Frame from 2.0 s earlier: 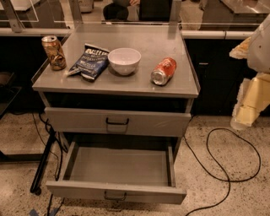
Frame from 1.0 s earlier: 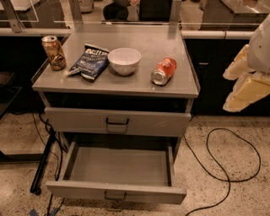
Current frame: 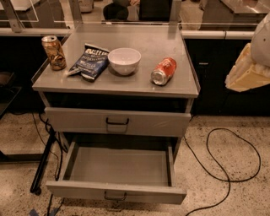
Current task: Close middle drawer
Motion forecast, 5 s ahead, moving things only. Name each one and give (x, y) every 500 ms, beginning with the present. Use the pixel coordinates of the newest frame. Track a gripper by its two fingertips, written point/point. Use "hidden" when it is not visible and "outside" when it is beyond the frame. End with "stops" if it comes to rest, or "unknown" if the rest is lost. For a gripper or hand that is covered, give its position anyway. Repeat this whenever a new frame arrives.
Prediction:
robot gripper: (227, 82)/(228, 86) (218, 106)/(220, 110) (210, 130)/(212, 134) (209, 147)/(211, 150) (208, 163)/(210, 166) (206, 177)/(209, 180) (204, 187)/(207, 190) (201, 200)/(203, 204) (193, 213)/(196, 214) (186, 214)/(189, 214) (185, 214)/(188, 214)

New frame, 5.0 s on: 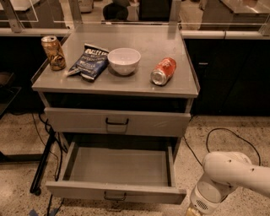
grey drawer with black handle: (118, 170) (118, 170) (118, 170) (118, 170) (118, 170) (118, 170) (119, 168) (119, 167) (119, 167) (120, 157) (120, 157)
robot gripper: (185, 214)/(188, 214) (181, 214)/(184, 214) (176, 211)/(179, 214) (171, 209)/(174, 212) (166, 205)/(169, 209) (163, 202)/(166, 205) (161, 198)/(164, 201) (161, 197)/(163, 201) (162, 196)/(163, 201) (163, 181)/(157, 213) (162, 184)/(158, 210)

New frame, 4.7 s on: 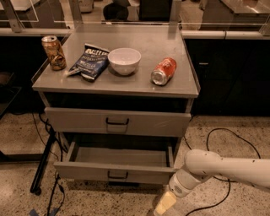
grey drawer with black handle: (120, 157) (120, 157) (120, 157) (120, 157) (120, 157) (120, 157) (120, 156) (120, 156) (120, 155) (120, 154) (121, 150)
robot gripper: (163, 181)/(157, 213) (162, 185)/(159, 209) (160, 190)/(160, 203) (156, 194)/(159, 197) (152, 191)/(154, 194) (148, 187)/(151, 190) (146, 182)/(148, 185) (144, 178)/(146, 183) (145, 176)/(144, 186) (145, 173)/(142, 189) (147, 167)/(140, 193)

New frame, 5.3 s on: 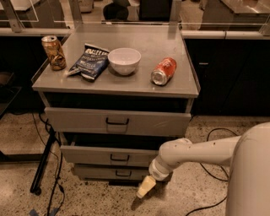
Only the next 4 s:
robot gripper: (149, 161)/(139, 196) (147, 170)/(142, 190) (144, 178)/(146, 184) (145, 173)/(147, 177) (143, 163)/(146, 166) (143, 162)/(146, 165) (143, 160)/(146, 164) (144, 157)/(143, 167) (146, 149)/(135, 176)

